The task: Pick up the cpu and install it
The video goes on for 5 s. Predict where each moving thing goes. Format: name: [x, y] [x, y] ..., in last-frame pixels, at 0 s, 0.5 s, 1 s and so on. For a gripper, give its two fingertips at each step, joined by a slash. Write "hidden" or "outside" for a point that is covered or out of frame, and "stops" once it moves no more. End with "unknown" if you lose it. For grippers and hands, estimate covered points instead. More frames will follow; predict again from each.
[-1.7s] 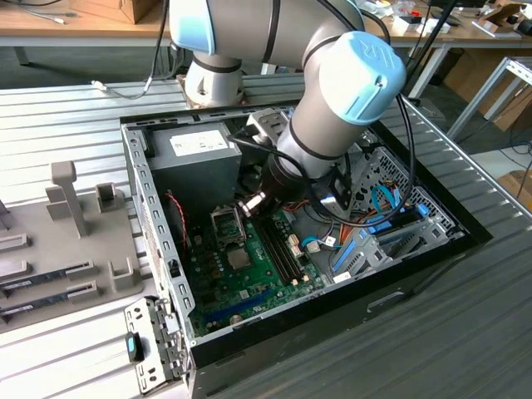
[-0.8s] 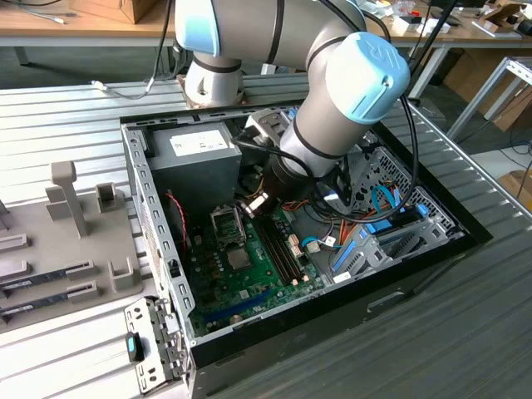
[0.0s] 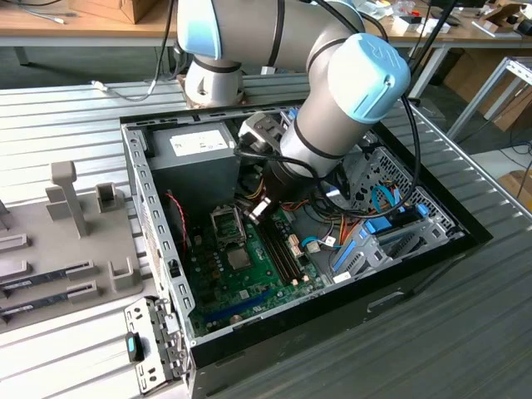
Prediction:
gripper: [255, 220]/[255, 220] [254, 222]/[254, 223] [255, 222]/[254, 223] [255, 219]/[254, 220] [252, 214]/[252, 214] [250, 210]/[250, 211] [249, 209]/[248, 209] [247, 207]/[247, 207] [244, 207]/[244, 208] stops

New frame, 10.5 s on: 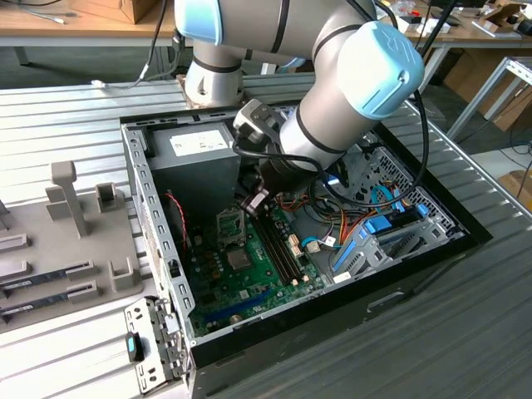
metal CPU socket load plate: [231, 229] [235, 246] [237, 257] stops
gripper: [247, 209]/[247, 209] [248, 211]/[248, 211] [249, 212]/[249, 212] [250, 213]/[250, 214] [253, 218]/[253, 218] [255, 221]/[255, 221] [258, 221]/[258, 221] [262, 218]/[262, 219] [259, 209]/[258, 209] [255, 202]/[255, 202] [252, 201]/[252, 201]

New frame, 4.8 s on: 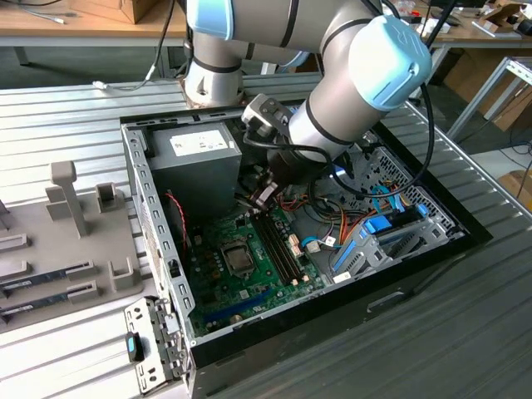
thin metal socket lever: [247, 232] [247, 232] [247, 232] [247, 232] [247, 232] [247, 233] [248, 237] [250, 246] [252, 255] stops
gripper: [254, 200]/[254, 201] [248, 202]/[248, 202] [245, 205]/[245, 205] [244, 207]/[244, 208] [246, 213]/[246, 213] [248, 216]/[247, 217] [249, 219]/[249, 220] [250, 222]/[249, 222] [254, 234]/[254, 234] [255, 236]/[255, 236] [257, 230]/[257, 231]

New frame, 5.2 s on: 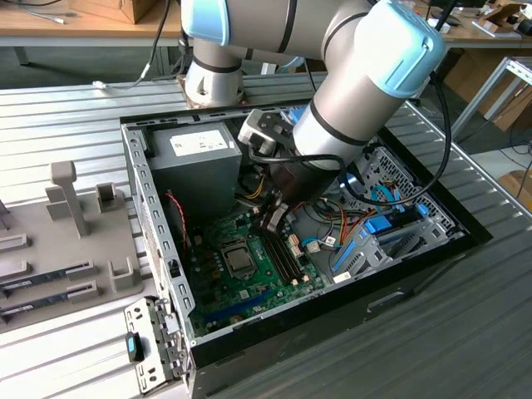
gripper: [257, 230]/[257, 231] [257, 231]/[257, 231] [257, 233]/[257, 234] [257, 237]/[257, 237] [258, 240]/[258, 241] [259, 242]/[259, 242] [260, 243]/[260, 243] [260, 244]/[261, 244] [267, 243]/[267, 243] [276, 241]/[276, 242] [278, 241]/[278, 241]

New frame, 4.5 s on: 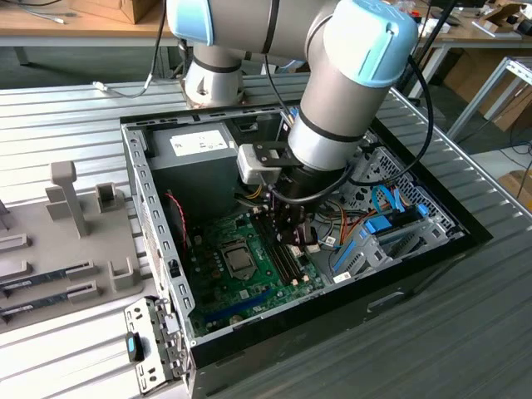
gripper: [276, 241]/[276, 242] [278, 241]/[278, 241] [278, 240]/[278, 240] [274, 232]/[274, 232] [269, 227]/[269, 228] [263, 227]/[263, 227] [257, 228]/[257, 228] [254, 229]/[254, 229] [253, 232]/[253, 232] [253, 235]/[253, 235] [253, 238]/[253, 238]

